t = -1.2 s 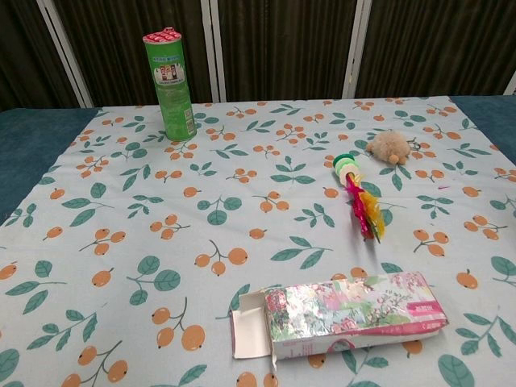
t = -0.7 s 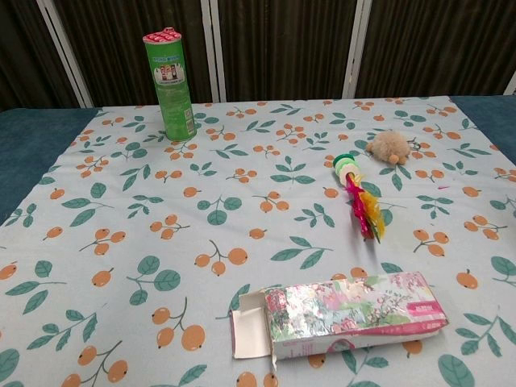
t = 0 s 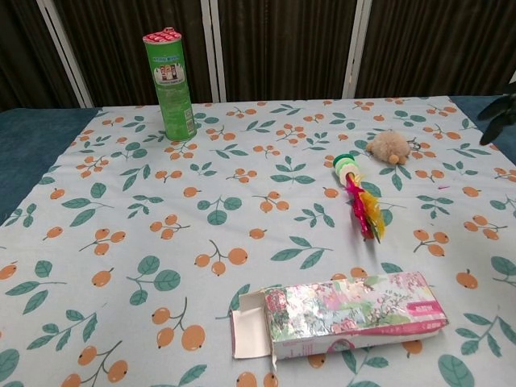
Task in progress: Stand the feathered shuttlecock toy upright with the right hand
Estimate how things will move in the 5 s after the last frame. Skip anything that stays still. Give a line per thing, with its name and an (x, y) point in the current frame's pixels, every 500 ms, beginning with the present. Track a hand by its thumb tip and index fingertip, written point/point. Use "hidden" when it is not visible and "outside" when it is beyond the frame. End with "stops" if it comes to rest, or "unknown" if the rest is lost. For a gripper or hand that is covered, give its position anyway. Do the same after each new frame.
feathered shuttlecock toy: (360, 198) (360, 198) (360, 198) (359, 198) (357, 198) (354, 198) (353, 196) (352, 193) (360, 171) (381, 157) (403, 153)
five-fingered robot hand: (514, 179)/(482, 143) (419, 235)/(393, 208) (390, 220)/(369, 193) (385, 221)/(367, 198) (377, 222)/(366, 205) (370, 219)/(369, 210) (368, 215)/(369, 210) (366, 210)/(368, 207) (376, 167)/(377, 162) (395, 117)/(395, 111) (413, 97)/(415, 91)

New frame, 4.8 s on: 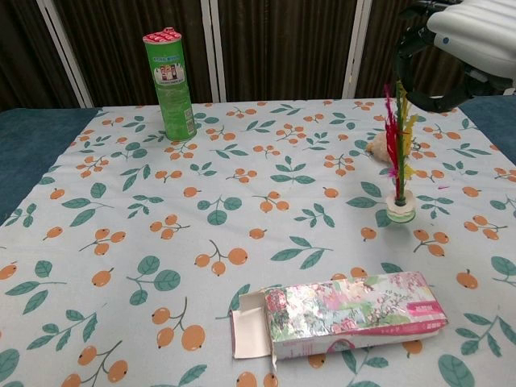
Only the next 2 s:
feathered shuttlecock toy: (400, 157) (408, 147) (412, 137) (420, 141) (428, 146)
five-fingered robot hand: (407, 95)/(409, 90) (422, 100)/(424, 94) (432, 101)/(434, 95) (440, 103)/(438, 97) (474, 94)/(460, 69)

